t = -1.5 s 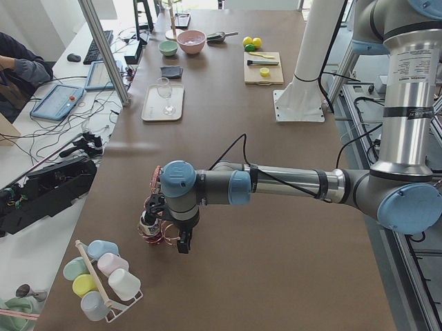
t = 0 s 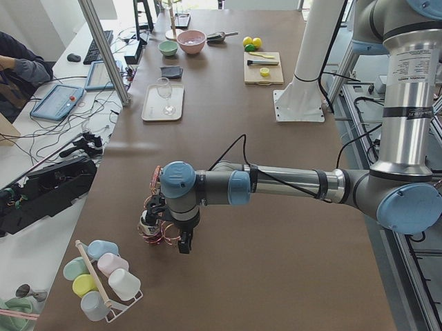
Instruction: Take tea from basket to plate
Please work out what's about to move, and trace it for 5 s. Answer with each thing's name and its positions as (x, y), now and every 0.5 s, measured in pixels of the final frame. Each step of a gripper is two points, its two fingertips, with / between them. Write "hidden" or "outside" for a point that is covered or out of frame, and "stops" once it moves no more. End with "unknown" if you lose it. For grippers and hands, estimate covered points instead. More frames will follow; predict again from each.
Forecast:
robot's left gripper: (188, 249)/(193, 223) (189, 249)/(194, 223) (191, 251)/(196, 225) (191, 252)/(197, 226) (184, 249)/(199, 227) (157, 223)/(185, 215) (145, 207)/(173, 205) (134, 208)/(162, 205) (123, 197)/(152, 196) (120, 190)/(148, 190) (118, 182)/(146, 182)

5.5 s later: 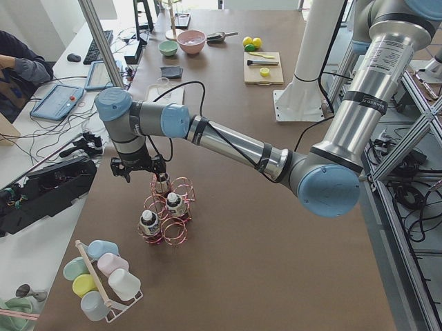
copper wire basket: (168, 212) (168, 212) (168, 212) (168, 212) (169, 210) (169, 202) (172, 180) (174, 158) (182, 134) (199, 112) (214, 98)
tea bottle with white cap: (162, 185) (162, 185) (162, 185) (162, 185) (162, 184) (163, 176) (164, 157) (165, 137) (172, 116) (188, 96) (202, 84)
tea bottle with white cap: (151, 226) (151, 226) (151, 226) (151, 226) (151, 224) (152, 216) (156, 194) (160, 171) (170, 147) (187, 125) (203, 109)
tea bottle with white cap: (177, 208) (177, 208) (177, 208) (177, 207) (178, 206) (178, 198) (180, 177) (182, 156) (191, 132) (207, 109) (222, 94)
robot's left gripper: (130, 181)/(157, 180) (141, 181)/(168, 179) (150, 181)/(175, 180) (156, 182)/(166, 182) (154, 179)/(160, 179) (150, 173)/(157, 173) (146, 162)/(152, 162) (149, 136)/(155, 137) (169, 107)/(175, 108) (183, 77)/(188, 77) (202, 60)/(207, 60)

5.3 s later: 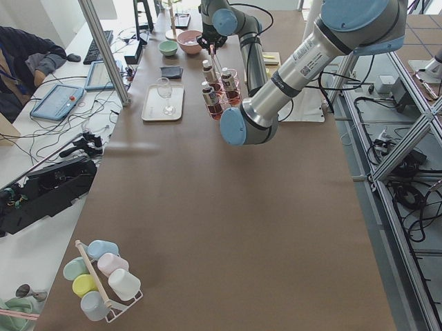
robot's left gripper: (209, 55)/(213, 55) (214, 60)/(218, 59) (215, 63)/(220, 62) stops
robot's right gripper: (224, 2)/outside (218, 4)/(219, 1) (208, 9)/(205, 6) (203, 17)/(195, 14) (204, 30)/(195, 28) (209, 46)/(198, 44) (216, 55)/(202, 53) (220, 59)/(205, 57) (222, 63)/(206, 61) (216, 67)/(201, 64) (214, 69)/(198, 66)

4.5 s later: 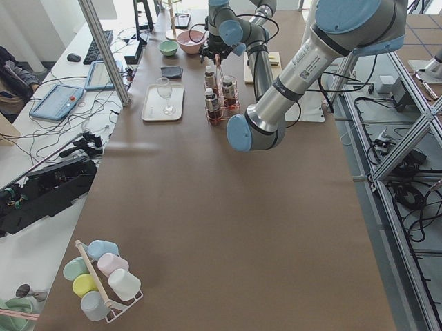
copper wire basket: (222, 96) (222, 96) (222, 96) (222, 96) (222, 96) (222, 96) (222, 96) (221, 96) (220, 96) (206, 101) (192, 110)
tea bottle with white cap: (211, 81) (211, 82) (211, 82) (211, 81) (212, 77) (208, 71) (197, 64) (185, 63) (173, 61) (169, 68) (167, 75)
tea bottle with white cap: (213, 107) (213, 107) (213, 107) (213, 107) (213, 107) (213, 107) (213, 107) (212, 107) (212, 107) (197, 112) (181, 122)
tea bottle with white cap: (229, 92) (229, 92) (229, 92) (229, 93) (229, 93) (229, 93) (229, 92) (228, 92) (228, 92) (214, 98) (200, 107)
robot's left gripper: (215, 65)/(219, 65) (215, 65)/(219, 65) (215, 65)/(219, 65) (215, 65)/(219, 65) (215, 66)/(219, 65) (215, 66)/(219, 65) (215, 66)/(219, 66) (215, 66)/(219, 66) (213, 65)/(217, 65) (202, 64)/(207, 64) (184, 76)/(190, 76)
robot's right gripper: (217, 66)/(201, 64) (214, 69)/(198, 66) (213, 70)/(198, 67) (209, 73)/(202, 71) (208, 71)/(203, 70) (207, 60)/(201, 59) (195, 46)/(190, 45) (181, 41)/(176, 39) (164, 41)/(161, 39) (157, 50)/(155, 47) (160, 59)/(158, 57)

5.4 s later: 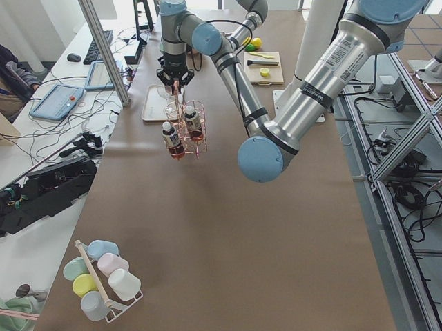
copper wire basket: (186, 127) (182, 153) (178, 178) (171, 192) (165, 206) (167, 212) stops
tea bottle with white cap: (173, 141) (168, 170) (163, 197) (154, 209) (144, 221) (146, 228) stops
tea bottle with white cap: (193, 123) (190, 149) (187, 174) (180, 187) (172, 201) (175, 208) stops
robot's left gripper: (172, 97)/(178, 97) (164, 128)/(170, 127) (160, 150)/(167, 149) (154, 166)/(161, 166) (148, 175)/(155, 176) (147, 184)/(154, 185) (150, 186)/(157, 186) (151, 186)/(157, 186) (146, 185)/(163, 186) (142, 191)/(170, 191) (146, 214)/(176, 209)
robot's right gripper: (160, 63)/(158, 60) (155, 61)/(154, 57) (155, 61)/(153, 58) (155, 62)/(153, 59) (156, 63)/(154, 60) (156, 64)/(155, 61) (160, 66)/(156, 57) (160, 64)/(155, 55) (162, 57)/(157, 48) (174, 50)/(170, 41) (189, 47)/(185, 38)

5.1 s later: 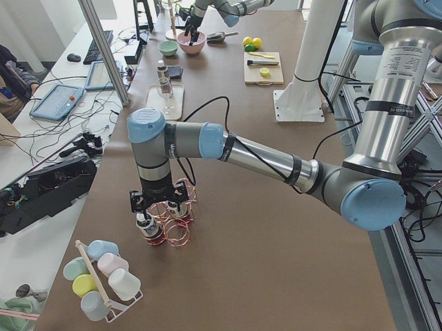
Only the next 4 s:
robot's left gripper: (151, 221)/(180, 212) (162, 239)/(184, 219) (171, 251)/(182, 224) (181, 251)/(184, 223) (181, 252)/(185, 225) (177, 247)/(184, 222) (179, 243)/(184, 218) (183, 246)/(187, 221) (183, 249)/(187, 223)
robot's right gripper: (194, 46)/(191, 38) (209, 33)/(208, 27) (218, 17)/(218, 12) (225, 11)/(225, 5) (227, 6)/(228, 1) stops

